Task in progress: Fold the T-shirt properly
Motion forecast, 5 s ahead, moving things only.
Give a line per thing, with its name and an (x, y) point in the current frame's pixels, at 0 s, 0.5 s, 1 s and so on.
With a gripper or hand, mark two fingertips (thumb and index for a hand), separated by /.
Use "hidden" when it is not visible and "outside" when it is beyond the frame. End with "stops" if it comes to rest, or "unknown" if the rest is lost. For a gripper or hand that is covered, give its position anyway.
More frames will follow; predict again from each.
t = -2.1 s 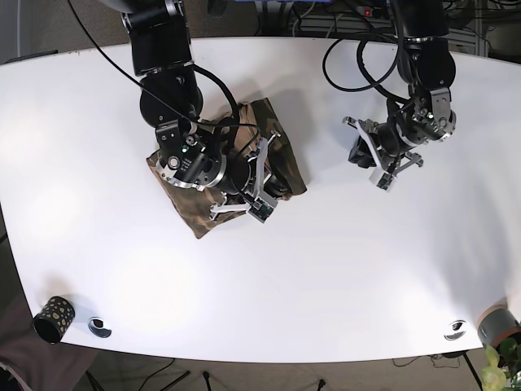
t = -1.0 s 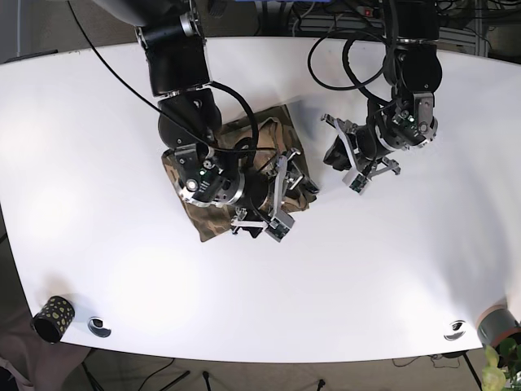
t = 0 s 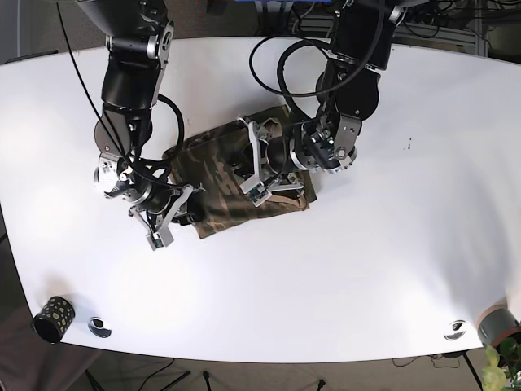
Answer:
camouflage T-shirt: (239, 173) (255, 171) (262, 171) (263, 172) (279, 169) (300, 165) (324, 159) (352, 152) (385, 166) (464, 166) (508, 146)
dusty pink T-shirt: (34, 357) (34, 361) (34, 368) (34, 377) (36, 374) (38, 369) (35, 366) (29, 364) (41, 367) (63, 374) (72, 379)
robot's left gripper: (238, 174)/(233, 167) (295, 171)/(291, 165) (322, 200)/(316, 194) (318, 184)/(312, 179) (338, 213)/(332, 207) (343, 203)/(337, 197) (352, 213)/(344, 209) (362, 193)/(336, 184) (372, 168)/(348, 159) (465, 181)/(444, 174) outside/(506, 143)
robot's right gripper: (196, 219)/(188, 222) (185, 184)/(177, 187) (212, 197)/(203, 202) (208, 201)/(200, 205) (169, 211)/(161, 214) (225, 173)/(218, 177) (305, 125)/(298, 132) (263, 153)/(255, 160) (253, 161)/(245, 167) (250, 169)/(243, 175) (250, 176)/(242, 182)

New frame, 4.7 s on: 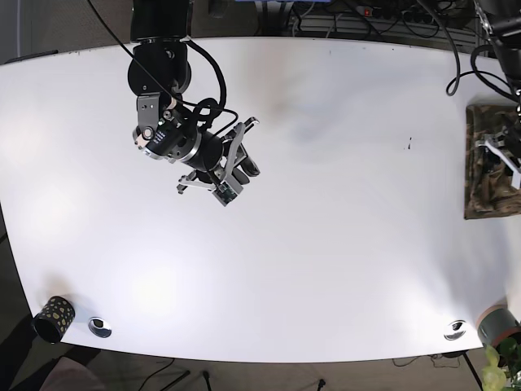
camouflage T-shirt: (502, 161) (511, 135) (513, 130) stops
dusty pink T-shirt: (72, 377) (72, 379) hidden (106, 379) (125, 384) (225, 385) (193, 373) (211, 305) (235, 228) (237, 214) (237, 214)
human hand: outside outside outside outside outside outside outside (147, 387)/(136, 386) (184, 388)/(188, 382) outside outside
robot's left gripper: (502, 162)/(482, 158) outside/(516, 136) outside (458, 230)/(432, 223) (400, 174)/(371, 170) (375, 105)/(345, 101) (365, 29)/(336, 25) outside (367, 50)/(342, 46) (375, 69)/(335, 64) (376, 73)/(337, 68)
robot's right gripper: (250, 175)/(242, 181) (250, 176)/(242, 182) (235, 181)/(227, 188) (215, 204)/(206, 210) (162, 190)/(153, 193) (148, 118)/(139, 121) (149, 44)/(141, 46) (154, 12)/(146, 15) (149, 60)/(141, 63) (166, 96)/(143, 107) (198, 136)/(172, 155)

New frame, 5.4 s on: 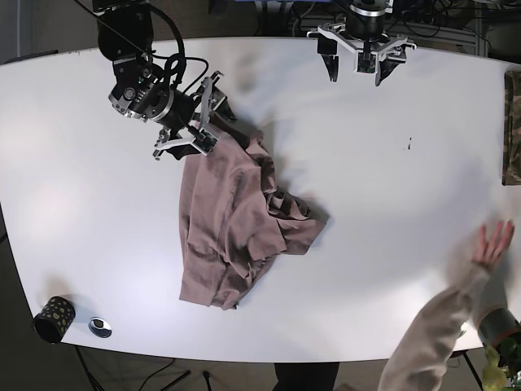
camouflage T-shirt: (514, 129) (512, 134) (460, 235) (398, 341) hidden hidden hidden hidden hidden hidden hidden
dusty pink T-shirt: (237, 214) (237, 214) (237, 214) (237, 214) (237, 214) (237, 215) (237, 215) (237, 216) (240, 222) (234, 237) (221, 262)
human hand: (475, 248)/(484, 226) (502, 178)/(515, 171) (438, 267)/(453, 253) outside outside outside outside outside outside outside outside
robot's left gripper: (376, 80)/(338, 75) (375, 82)/(337, 77) (376, 90)/(337, 86) (374, 89)/(336, 84) (375, 90)/(337, 85) (376, 93)/(339, 87) (377, 93)/(339, 88) (377, 94)/(339, 88) (378, 115)/(340, 110) (354, 148)/(314, 139) (344, 207)/(306, 197)
robot's right gripper: (226, 129)/(204, 153) (223, 141)/(202, 163) (230, 127)/(209, 151) (225, 130)/(203, 154) (220, 128)/(203, 146) (210, 138)/(193, 154) (212, 146)/(195, 162) (213, 145)/(205, 152) (206, 190)/(206, 191) (177, 314)/(176, 315) outside

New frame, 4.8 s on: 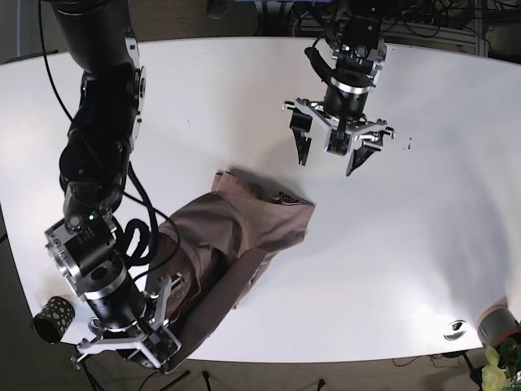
dusty pink T-shirt: (221, 254) (220, 273) (213, 277) (213, 277) (214, 280) (256, 295) (297, 311) (310, 314) (305, 308) (300, 260) (295, 212)
robot's left gripper: (349, 182)/(309, 173) (292, 200)/(260, 181) (252, 197)/(224, 175) (245, 205)/(220, 182) (241, 193)/(238, 190) (345, 234)/(341, 233) (423, 298)/(419, 297) (483, 359)/(479, 359) (493, 314)/(488, 315) (473, 248)/(469, 248) (475, 187)/(471, 186)
robot's right gripper: (157, 373)/(156, 373) outside outside outside outside outside outside outside (110, 382)/(110, 382) (119, 284)/(118, 284) (118, 199)/(117, 199)

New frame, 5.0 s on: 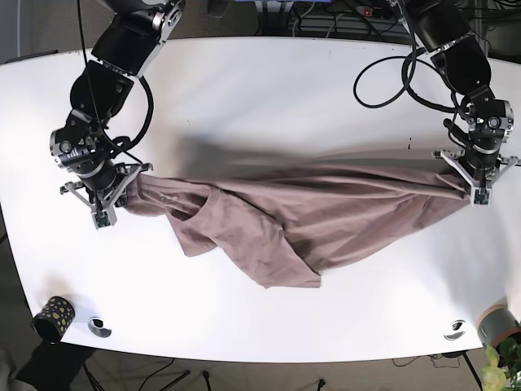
dusty pink T-shirt: (295, 212) (308, 183) (311, 178) (310, 178) (309, 178) (309, 178) (309, 178) (309, 178) (311, 179) (304, 182) (301, 187)
robot's left gripper: (475, 187)/(471, 186) (484, 153)/(481, 152) (477, 147)/(473, 146) (468, 144)/(465, 143) stops
robot's right gripper: (118, 199)/(117, 199) (130, 147)/(129, 147) (137, 153)/(119, 155) (217, 138)/(188, 158) (232, 142)/(210, 165) (232, 145)/(212, 165) (224, 154)/(220, 158) (218, 161)/(217, 162) (201, 192)/(199, 193) (171, 243)/(170, 244) (166, 249)/(165, 250)

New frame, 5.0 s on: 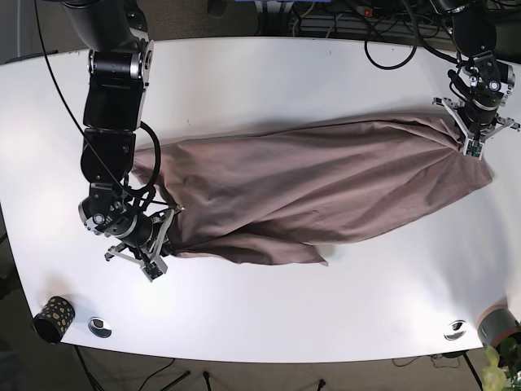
robot's left gripper: (472, 145)/(468, 143) (475, 151)/(472, 150) (474, 149)/(470, 147) (475, 150)/(471, 149) (478, 151)/(475, 150) (479, 153)/(475, 152) (503, 165)/(472, 161) outside/(504, 154) (506, 148)/(485, 159) (486, 165)/(466, 176) (468, 172)/(463, 174)
robot's right gripper: (166, 249)/(165, 250) (175, 242)/(173, 243) (172, 257)/(149, 259) (166, 260)/(136, 255) (180, 244)/(151, 241) (182, 241)/(175, 240) stops

